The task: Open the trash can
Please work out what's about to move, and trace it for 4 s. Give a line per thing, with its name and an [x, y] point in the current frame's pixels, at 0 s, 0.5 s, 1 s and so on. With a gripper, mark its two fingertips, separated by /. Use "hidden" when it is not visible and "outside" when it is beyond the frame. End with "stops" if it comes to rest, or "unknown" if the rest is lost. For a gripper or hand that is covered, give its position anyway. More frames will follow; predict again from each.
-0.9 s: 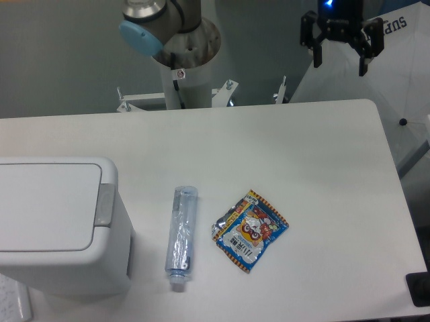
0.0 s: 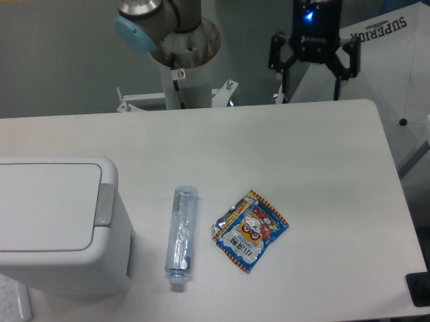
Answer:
gripper: [338, 97]/[290, 91] [285, 143]/[233, 142] [217, 179]/[165, 180] [190, 190]/[136, 190] [160, 210]/[105, 207] [161, 213]/[107, 211] [162, 215]/[109, 213] [162, 216]/[108, 213] [221, 196]/[167, 202]

